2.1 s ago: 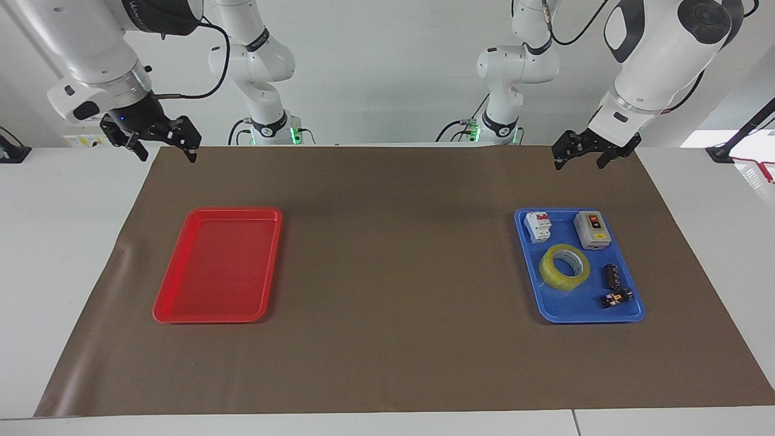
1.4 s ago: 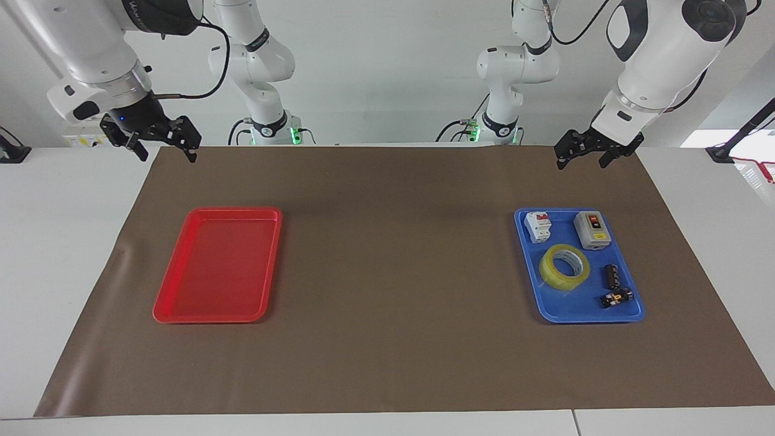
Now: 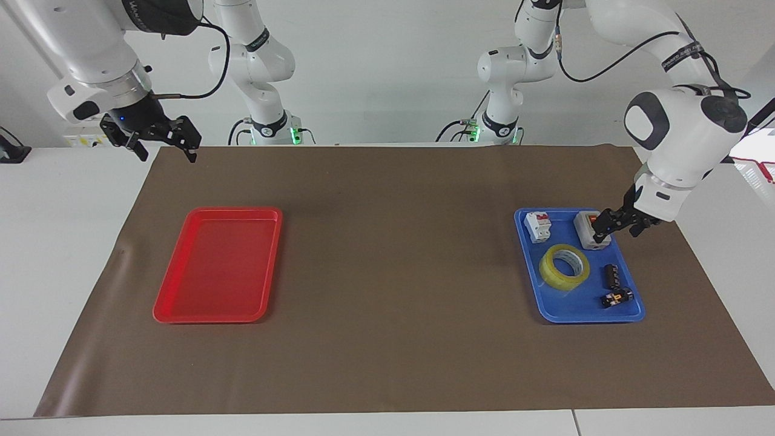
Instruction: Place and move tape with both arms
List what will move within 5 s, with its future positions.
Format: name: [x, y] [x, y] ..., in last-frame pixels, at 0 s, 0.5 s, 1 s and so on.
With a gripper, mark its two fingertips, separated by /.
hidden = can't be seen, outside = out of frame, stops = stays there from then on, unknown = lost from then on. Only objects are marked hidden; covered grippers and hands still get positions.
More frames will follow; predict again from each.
yellow tape roll: [564, 266] [564, 266] [564, 266] [562, 266] [531, 260] [442, 260] [416, 267] stops
robot's left gripper: [599, 239]/[633, 233] [583, 260]/[614, 253] [576, 264]/[599, 259] [577, 262]/[583, 261] [547, 255]/[553, 252] [446, 249]/[453, 247] [427, 263]/[433, 260] [455, 263]/[483, 248] [563, 208]/[599, 200] [570, 190]/[607, 186] [561, 182]/[599, 180]
robot's right gripper: [146, 157]/[191, 159] [146, 157]/[191, 159] [146, 157]/[191, 159] [146, 157]/[191, 159] [146, 157]/[191, 159] [146, 157]/[191, 159] [147, 158]/[193, 160] [161, 164]/[207, 163] [264, 218]/[305, 214] [365, 247]/[400, 246] [382, 267]/[416, 263]

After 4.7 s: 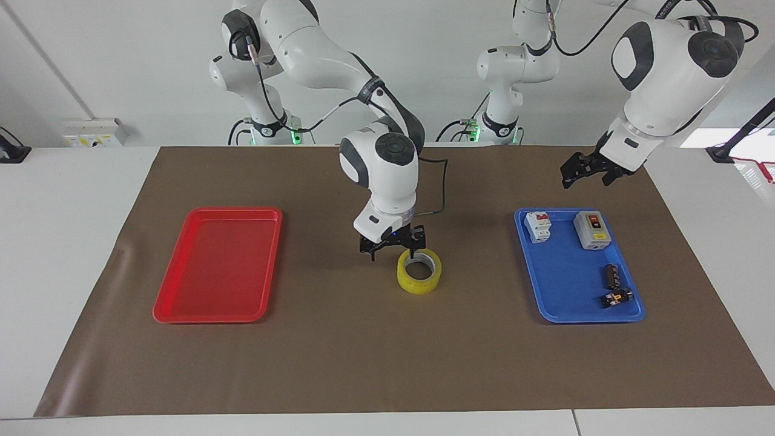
yellow tape roll: [419, 270] [419, 270] [412, 266] [389, 260] [308, 251] [231, 245] [224, 247] stops
robot's right gripper: [374, 259]/[410, 257] [382, 273]/[415, 267] [389, 278]/[405, 273] [369, 272]/[377, 271] [277, 259]/[287, 257] [205, 259]/[214, 257] [203, 259]/[211, 257] [201, 260]/[209, 258] [200, 261]/[213, 257] [166, 234]/[207, 229] [133, 160]/[179, 164]

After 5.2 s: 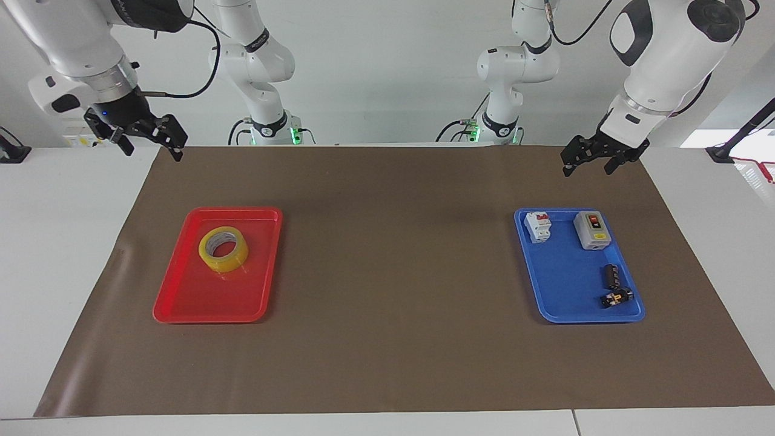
robot's right gripper: [131, 152]/[177, 157] [143, 155]/[187, 158] [152, 150]/[198, 153] [153, 158]/[199, 160] stops

